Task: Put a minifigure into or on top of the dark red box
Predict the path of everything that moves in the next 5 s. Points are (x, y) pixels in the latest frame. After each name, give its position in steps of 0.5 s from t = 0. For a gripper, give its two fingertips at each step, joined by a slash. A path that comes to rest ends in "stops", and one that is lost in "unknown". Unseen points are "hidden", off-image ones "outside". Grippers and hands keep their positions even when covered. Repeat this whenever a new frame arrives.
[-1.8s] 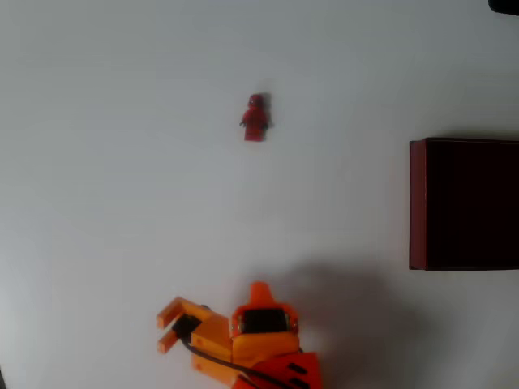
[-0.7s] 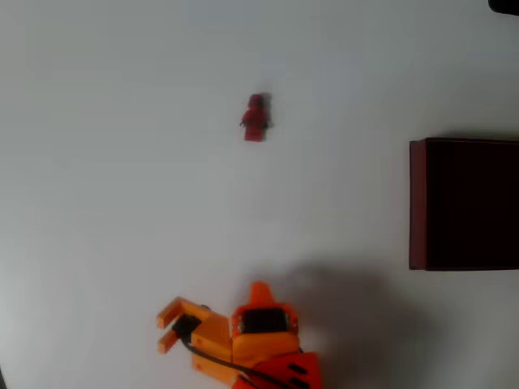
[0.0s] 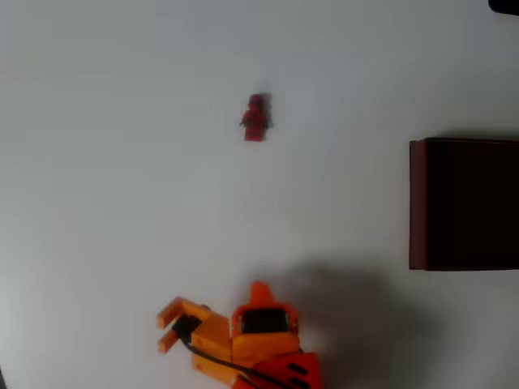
gripper: (258, 288)/(258, 288) (247, 286)/(249, 278) (241, 271)/(268, 257) (229, 244)/(266, 240) (212, 217)/(254, 218) (230, 193)/(270, 198) (244, 168)/(284, 174) (236, 147)/(276, 151) (241, 125)/(281, 128) (238, 120)/(277, 122) (239, 115)/(277, 116)

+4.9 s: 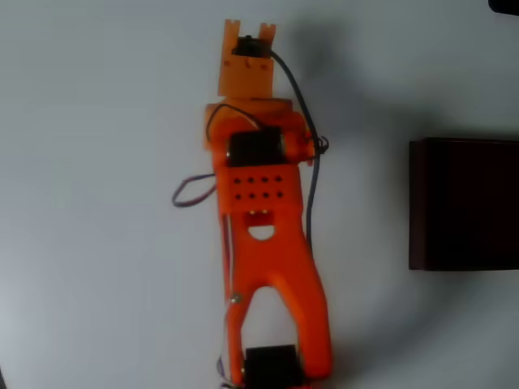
gripper: (239, 111)/(277, 112) (236, 114)/(274, 115) (236, 114)/(270, 115) (245, 114)/(257, 114) (260, 123)/(270, 122) (307, 167)/(316, 162) (354, 231)/(364, 227) (415, 238)/(426, 236) (462, 208)/(472, 205) (470, 202)/(479, 199) (461, 206)/(495, 195)

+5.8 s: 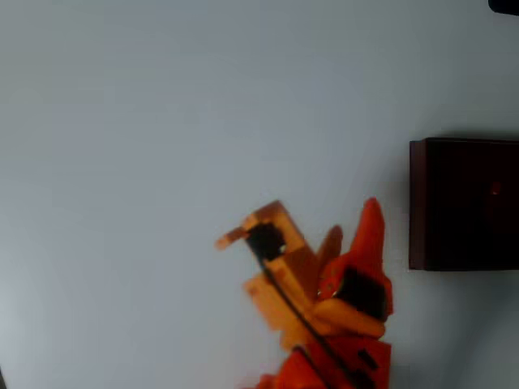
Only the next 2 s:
gripper: (339, 223)/(367, 201) (272, 254)/(282, 241) (263, 273)/(263, 273) (246, 288)/(246, 288) (238, 290)/(238, 290)

